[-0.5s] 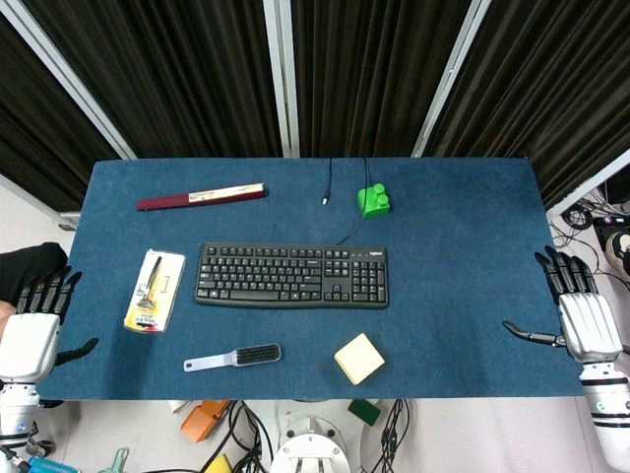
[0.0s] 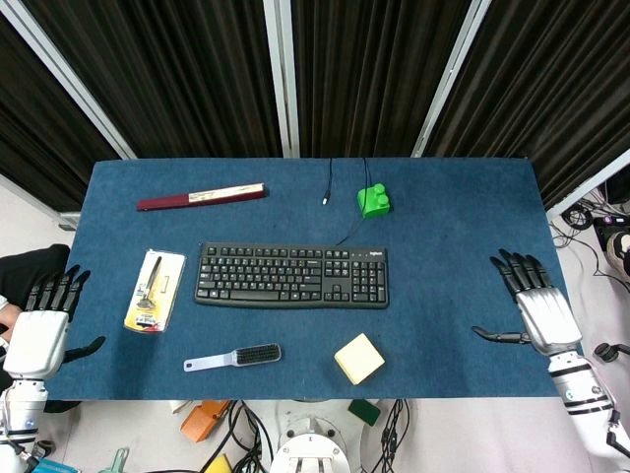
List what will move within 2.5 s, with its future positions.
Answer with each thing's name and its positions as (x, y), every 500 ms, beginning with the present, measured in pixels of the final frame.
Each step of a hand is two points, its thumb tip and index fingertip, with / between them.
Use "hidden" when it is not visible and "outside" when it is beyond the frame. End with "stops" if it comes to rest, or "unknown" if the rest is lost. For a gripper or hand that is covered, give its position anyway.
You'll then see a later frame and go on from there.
right robot hand: (472, 328)/(491, 258) (411, 307)/(393, 286) (398, 305)/(381, 290) (394, 308)/(378, 291) (418, 296)/(406, 271) (451, 283)/(444, 245)

